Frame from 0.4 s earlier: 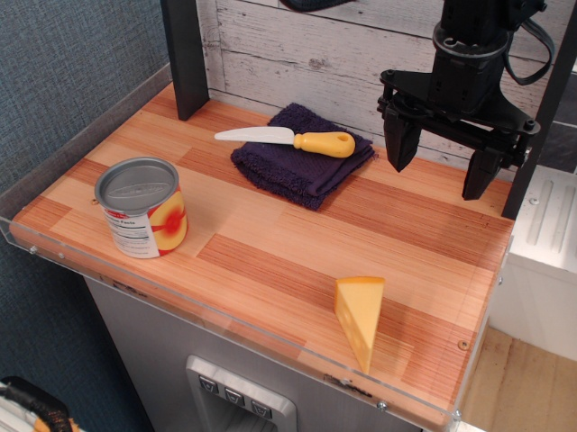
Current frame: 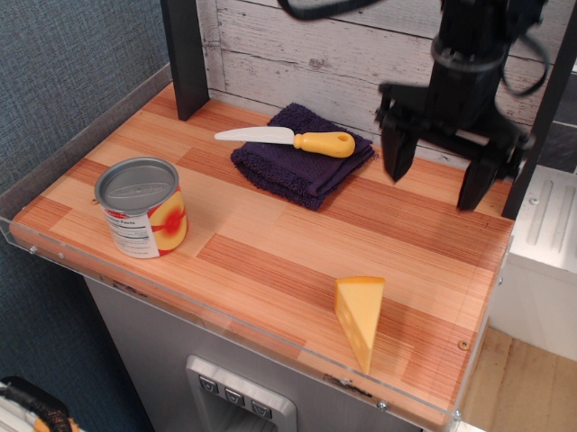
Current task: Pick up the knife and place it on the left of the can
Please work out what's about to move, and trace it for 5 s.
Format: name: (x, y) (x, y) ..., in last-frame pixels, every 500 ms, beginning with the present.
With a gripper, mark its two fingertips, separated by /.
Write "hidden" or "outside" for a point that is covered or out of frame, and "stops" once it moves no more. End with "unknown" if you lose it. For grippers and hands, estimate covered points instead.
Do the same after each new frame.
toy knife with yellow handle: (289, 139) (289, 139) (289, 139) (289, 139) (289, 140) (289, 140) (288, 140) (271, 117) (236, 106) (190, 116) (158, 125)
black robot gripper: (395, 180)/(465, 209) (371, 160)/(422, 189) (346, 141)/(378, 169) (322, 121)/(335, 150) (317, 125)/(324, 151) (317, 134)/(321, 157) (317, 144)/(318, 163) (299, 125)/(304, 140) (260, 106)/(273, 122) (208, 108)/(232, 124) (175, 115)/(200, 132)

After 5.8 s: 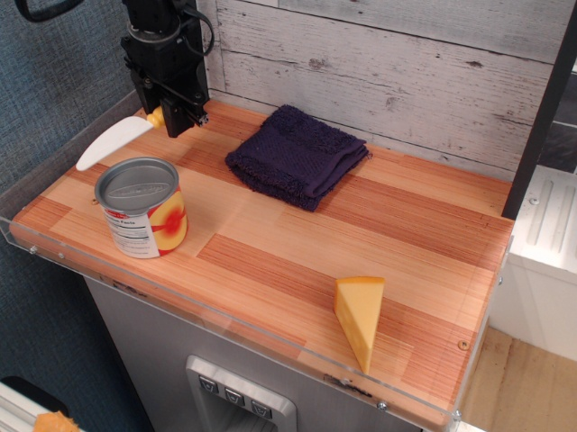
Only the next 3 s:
toy knife with yellow handle: (135, 131) (140, 148) (142, 157) (144, 165) (145, 170) stops
black robot gripper: (153, 120)/(177, 136) (159, 138)/(180, 155) (154, 141)/(181, 161) (149, 141)/(181, 166) (153, 128)/(190, 157) (175, 97)/(214, 128) (192, 82)/(235, 109)

